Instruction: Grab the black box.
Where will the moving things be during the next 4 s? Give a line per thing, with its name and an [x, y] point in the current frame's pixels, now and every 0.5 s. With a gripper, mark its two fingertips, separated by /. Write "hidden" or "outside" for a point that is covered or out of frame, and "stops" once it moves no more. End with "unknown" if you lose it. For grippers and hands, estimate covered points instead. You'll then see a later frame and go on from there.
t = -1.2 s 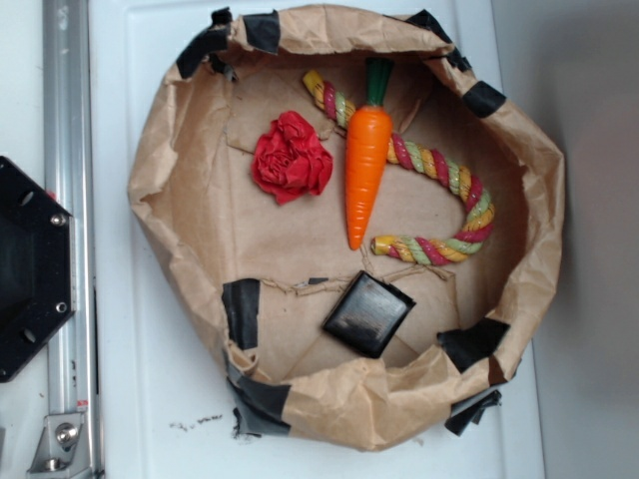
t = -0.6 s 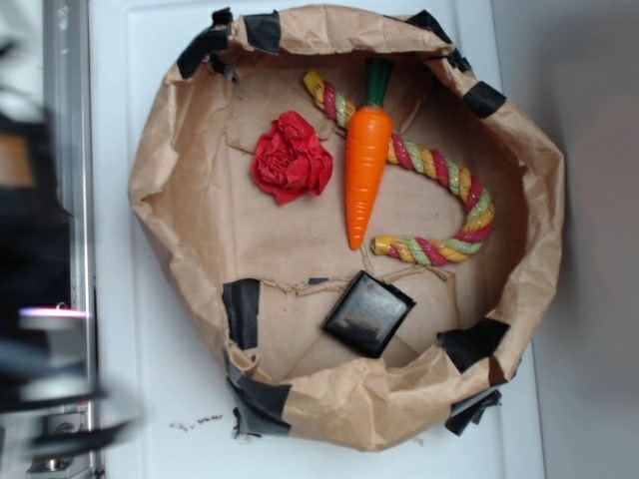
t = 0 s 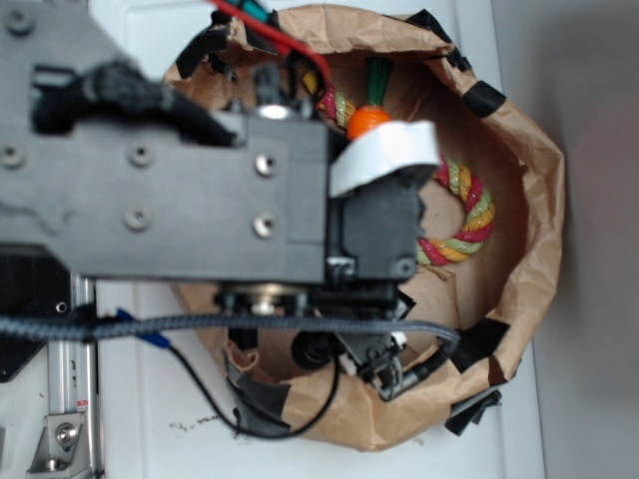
black box: [368, 313] [368, 313] [368, 313] [368, 313] hidden hidden hidden [357, 165] [324, 146]
robot gripper: [379, 319]/[349, 180] [387, 309]/[318, 190] [387, 313]/[320, 198] [386, 321]/[324, 217] [368, 339]/[358, 250] [353, 352]/[391, 281] [361, 297]/[380, 236] [359, 205]/[354, 128] [323, 185]/[333, 110]

